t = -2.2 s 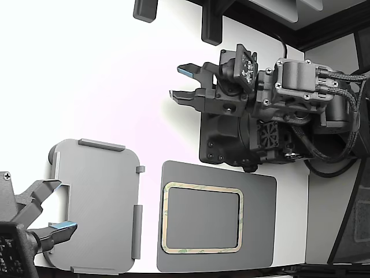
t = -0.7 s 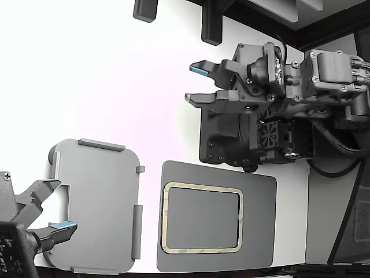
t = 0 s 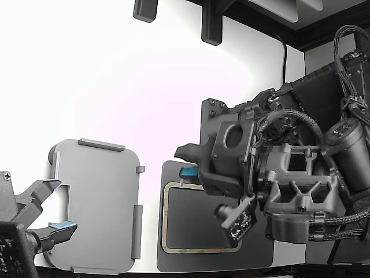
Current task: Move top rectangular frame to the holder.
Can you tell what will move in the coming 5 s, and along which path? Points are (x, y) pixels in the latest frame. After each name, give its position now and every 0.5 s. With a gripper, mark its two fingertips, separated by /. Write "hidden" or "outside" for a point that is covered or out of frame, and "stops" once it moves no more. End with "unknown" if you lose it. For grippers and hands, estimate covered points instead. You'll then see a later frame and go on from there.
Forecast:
rectangular frame with tan adhesive backing: (202, 218) (202, 218) (202, 218) (202, 218) (202, 218) (202, 218) (203, 218) (204, 218) (207, 225) (212, 235) (208, 245)
right gripper: (175, 155)/(180, 176) (176, 206)/(188, 215) (166, 222)/(179, 225) (159, 227)/(173, 228) (160, 227)/(174, 227) (160, 225)/(172, 224) (160, 223)/(170, 223) (162, 221)/(168, 222) (165, 224)/(170, 224) (169, 229)/(174, 230) (168, 221)/(173, 223)

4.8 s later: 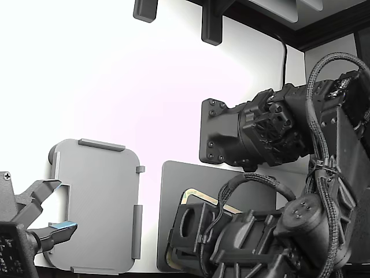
rectangular frame with tan adhesive backing: (214, 242) (198, 250) (147, 243) (127, 220) (111, 214) (103, 212) (103, 210) (102, 209) stops
right gripper: (172, 232)/(176, 233) (164, 204)/(167, 208) (134, 183)/(135, 188) (125, 158)/(125, 162) (112, 150)/(112, 155) (105, 147)/(105, 152) (104, 147)/(103, 151) (103, 146)/(103, 150) stops

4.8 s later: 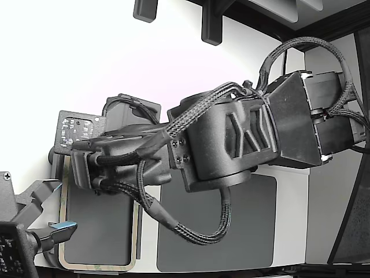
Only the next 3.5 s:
right gripper: (101, 146)/(101, 151) (101, 146)/(100, 151) (99, 143)/(98, 155) (101, 136)/(101, 153) (103, 130)/(104, 150) (106, 123)/(108, 148) (151, 85)/(147, 113) (178, 62)/(170, 92)

